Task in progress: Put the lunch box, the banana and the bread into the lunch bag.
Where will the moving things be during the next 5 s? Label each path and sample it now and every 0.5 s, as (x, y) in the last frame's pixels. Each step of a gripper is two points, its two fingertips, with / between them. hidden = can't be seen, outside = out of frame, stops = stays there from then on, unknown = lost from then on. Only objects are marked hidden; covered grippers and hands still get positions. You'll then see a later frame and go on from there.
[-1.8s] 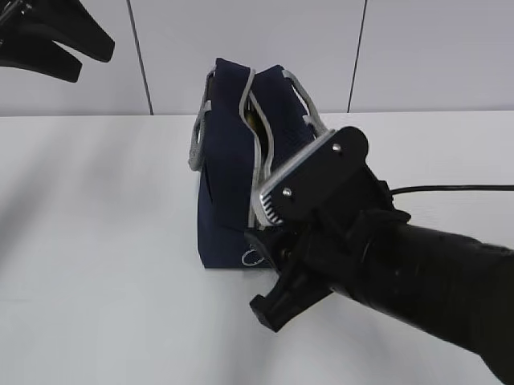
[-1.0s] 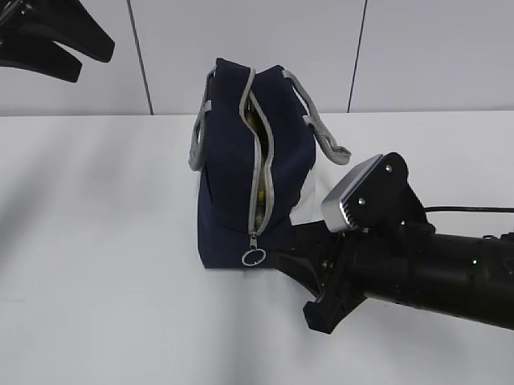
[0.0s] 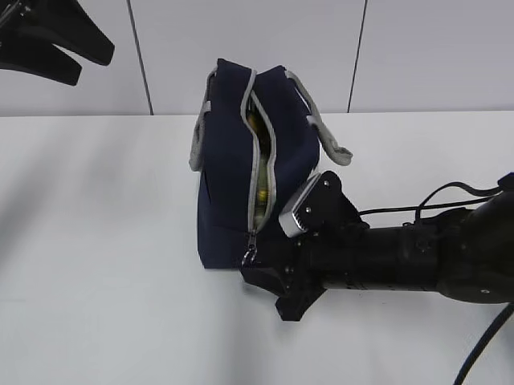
navy lunch bag with grey zipper: (255, 167) (255, 167) (255, 167) (255, 167) (254, 167) (253, 167) (252, 166) (249, 159) (246, 153) (245, 150) (243, 148)
robot's left gripper: (81, 73)/(107, 56) (81, 73)/(107, 56) (81, 70)/(107, 53) (81, 69)/(108, 52) (81, 68)/(108, 52) (81, 68)/(108, 51) (81, 66)/(108, 49) (82, 65)/(108, 49) (83, 63)/(107, 52) (96, 54)/(119, 42) (113, 82)/(134, 72)
robot's right gripper: (242, 279)/(256, 255) (239, 280)/(252, 256) (251, 262)/(254, 258) (258, 254)/(258, 254) (266, 256)/(266, 256) (265, 272)/(265, 272) (252, 242)/(252, 242) (232, 179)/(232, 179) (223, 125)/(223, 125) (239, 112)/(239, 112) (234, 70)/(234, 70)

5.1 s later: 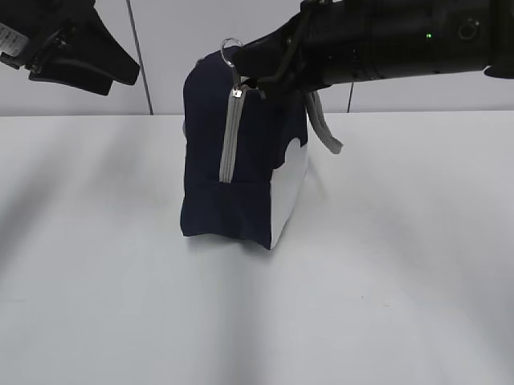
navy lunch bag with grey zipper: (243, 148) (243, 158) (239, 147) (241, 145) (241, 145) (241, 145) (241, 147) (240, 152) (236, 159) (238, 165) (237, 166)
robot's left gripper: (114, 84)/(135, 75) (124, 93)/(143, 86) (137, 100)/(154, 94) (153, 99)/(167, 92) (186, 110)/(200, 107) (196, 113)/(205, 111) (200, 113)/(200, 113) (196, 129)/(196, 129) (186, 143)/(187, 143) (193, 159)/(193, 159) (190, 161)/(190, 161)
robot's right gripper: (234, 62)/(234, 62) (234, 89)/(234, 89) (227, 51)/(227, 51) (237, 42)/(237, 42) (234, 42)/(234, 42) (234, 42)/(234, 42) (234, 42)/(234, 42) (231, 43)/(231, 43) (231, 37)/(231, 37) (227, 37)/(227, 37) (233, 35)/(233, 35)

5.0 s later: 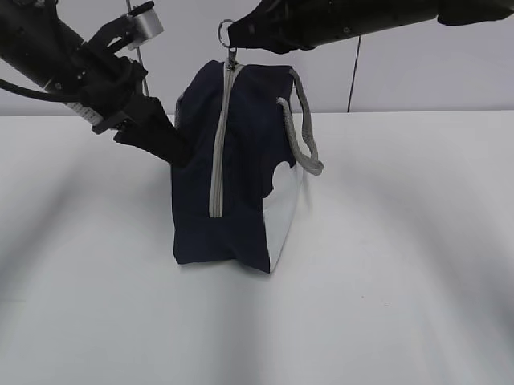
robot's left gripper: (190, 161)/(190, 161) (189, 162)/(189, 162) (188, 163)/(189, 163) (186, 164)/(187, 164) (187, 164)/(187, 164) (186, 165)/(186, 165) (185, 110)/(193, 109) (183, 23)/(199, 17) (206, 66)/(220, 56) (214, 68)/(226, 57) (217, 73)/(229, 61)
robot's right gripper: (233, 36)/(233, 36) (246, 35)/(246, 35) (253, 43)/(253, 43) (249, 64)/(249, 64) (265, 58)/(265, 58) (265, 60)/(265, 60) (264, 61)/(264, 61) (260, 65)/(260, 65) stops

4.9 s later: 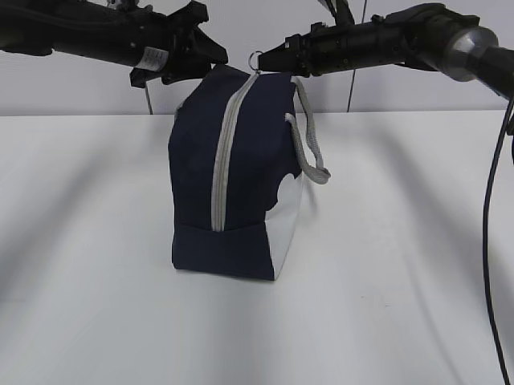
robot's left gripper: (216, 70)/(228, 58) (224, 74)/(236, 62) (230, 69)/(230, 69) (238, 66)/(238, 66) (241, 63)/(241, 63) (242, 63)/(242, 63) (243, 64)/(243, 64) (235, 62)/(250, 51) (183, 18)/(204, 1) (109, 15)/(134, 2) outside/(3, 88)
robot's right gripper: (260, 65)/(260, 65) (260, 65)/(260, 65) (260, 65)/(260, 65) (259, 65)/(259, 65) (260, 65)/(260, 65) (260, 79)/(260, 79) (259, 94)/(259, 94) (259, 68)/(268, 71) outside outside/(293, 3) (322, 21)/(343, 31)

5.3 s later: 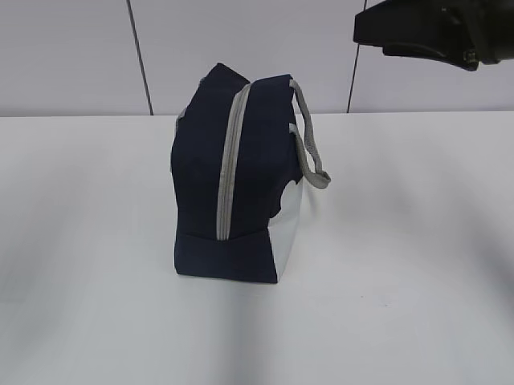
robot's right gripper: (354, 35)/(378, 43) (377, 40)/(402, 46) (432, 100)/(462, 108) (493, 184)/outside (512, 168)/outside outside outside stops

